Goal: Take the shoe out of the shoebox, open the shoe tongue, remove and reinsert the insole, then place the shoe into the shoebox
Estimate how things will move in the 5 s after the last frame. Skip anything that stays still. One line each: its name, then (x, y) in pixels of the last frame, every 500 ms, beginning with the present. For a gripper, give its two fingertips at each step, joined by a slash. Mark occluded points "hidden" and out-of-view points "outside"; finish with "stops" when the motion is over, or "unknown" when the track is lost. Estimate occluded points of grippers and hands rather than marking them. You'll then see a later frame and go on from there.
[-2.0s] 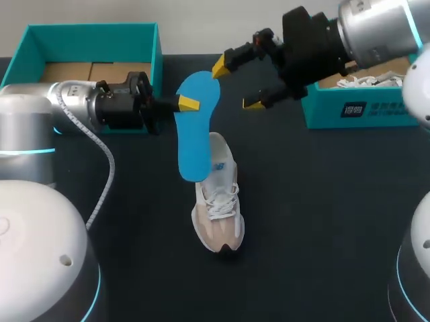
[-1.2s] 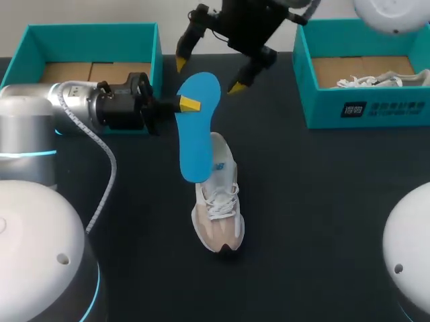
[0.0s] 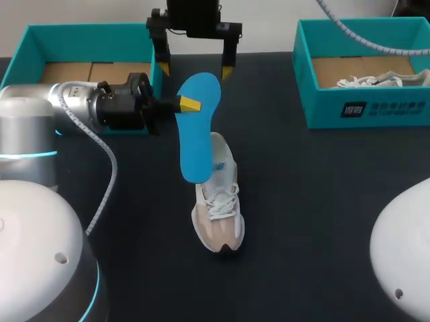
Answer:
blue and black insole: (197, 125) (197, 125) (197, 125) (197, 125) (197, 125) (197, 125) (198, 126) (191, 98) (190, 89) (188, 81) (184, 80)
robot's left gripper: (200, 112)/(200, 110) (200, 112)/(200, 110) (200, 112)/(200, 110) (200, 112)/(200, 110) (200, 112)/(199, 110) (200, 112)/(200, 110) (200, 112)/(200, 110) (194, 92)/(193, 92) (190, 84)/(190, 85) (190, 83)/(190, 85) (186, 84)/(186, 87)
robot's right gripper: (171, 77)/(219, 80) (190, 86)/(236, 94) (223, 94)/(264, 107) (240, 99)/(270, 119) (248, 105)/(265, 130) (256, 108)/(259, 134) stops

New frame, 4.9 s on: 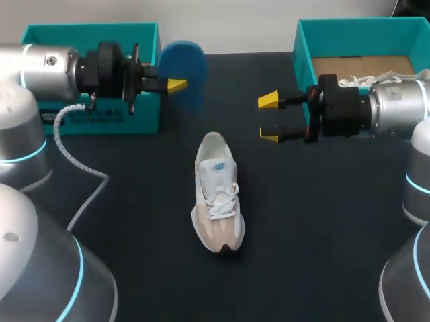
blue and black insole: (185, 77) (185, 88) (189, 96) (198, 103) (211, 106) (224, 109) (226, 110) (229, 111) (232, 103) (236, 93) (235, 87)
robot's left gripper: (187, 83)/(187, 85) (188, 92)/(188, 94) (191, 98)/(191, 100) (200, 103)/(200, 105) (217, 110)/(217, 111) (226, 111)/(226, 113) (227, 113)/(227, 115) (222, 102)/(223, 114) (192, 92)/(190, 130) (176, 105)/(171, 143) (177, 112)/(172, 145)
robot's right gripper: (257, 109)/(260, 134) (257, 109)/(259, 134) (254, 109)/(256, 135) (239, 112)/(242, 135) (227, 118)/(229, 130) (221, 120)/(223, 131) (221, 126)/(221, 128) (222, 126)/(222, 127) (233, 121)/(234, 121) (234, 115)/(234, 115) (232, 112)/(232, 112)

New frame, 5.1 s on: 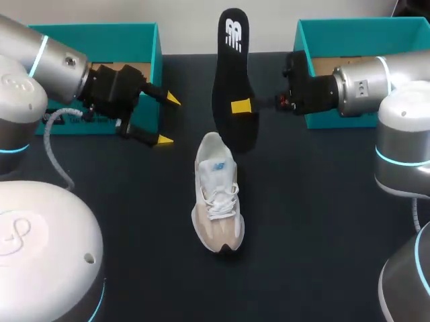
blue and black insole: (234, 87) (236, 85) (236, 80) (226, 81) (220, 87) (213, 96) (207, 107) (207, 121) (209, 135) (210, 139) (212, 142)
robot's left gripper: (177, 111)/(172, 144) (178, 110)/(171, 142) (181, 130)/(173, 162) (183, 144)/(177, 175) (183, 149)/(178, 180) (187, 146)/(184, 177) stops
robot's right gripper: (231, 112)/(231, 112) (233, 112)/(233, 111) (234, 108)/(234, 107) (226, 106)/(226, 105) (218, 113)/(217, 113) (205, 121)/(205, 121) (207, 130)/(207, 130) (207, 144)/(207, 143) (208, 161)/(208, 160) (211, 168)/(211, 167) (209, 162)/(209, 158)

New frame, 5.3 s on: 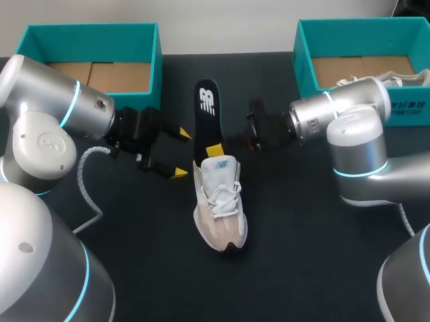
blue and black insole: (212, 144) (213, 154) (214, 161) (214, 161) (214, 170) (215, 176) (216, 178) (216, 186) (217, 188) (219, 193) (219, 193)
robot's right gripper: (207, 156)/(207, 152) (209, 161)/(209, 161) (211, 170)/(211, 169) (211, 155)/(211, 153) (210, 169)/(210, 168) (211, 168)/(210, 166) (209, 160)/(208, 159) (208, 175)/(208, 175) (208, 163)/(208, 162) (209, 170)/(209, 170) (207, 169)/(207, 169)

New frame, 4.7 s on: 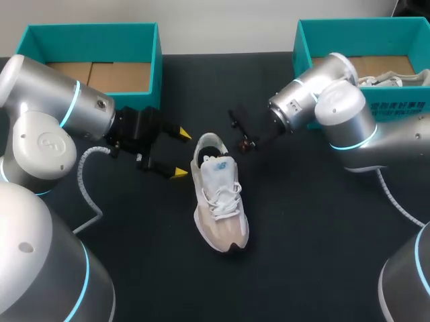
robot's left gripper: (188, 145)/(186, 175) (188, 145)/(186, 175) (188, 145)/(186, 175) (188, 145)/(186, 175) (188, 145)/(186, 175) (178, 133)/(170, 164) (149, 101)/(140, 133) (135, 89)/(125, 122) (132, 82)/(122, 115) stops
robot's right gripper: (209, 174)/(209, 174) (205, 165)/(206, 164) (202, 158)/(202, 156) (195, 133)/(195, 130) (209, 128)/(211, 127) (216, 132)/(216, 132) (218, 138)/(218, 138) (215, 140)/(215, 140) (211, 141)/(211, 141) (218, 148)/(218, 148) (213, 166)/(213, 166)

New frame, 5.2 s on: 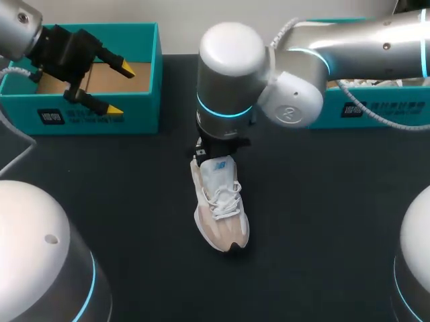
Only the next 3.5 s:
robot's right gripper: (214, 172)/(214, 172) (215, 174)/(215, 174) (216, 162)/(216, 162) (213, 168)/(213, 168) (218, 161)/(218, 161) (213, 165)/(213, 165) (218, 168)/(218, 168) (216, 175)/(216, 175)

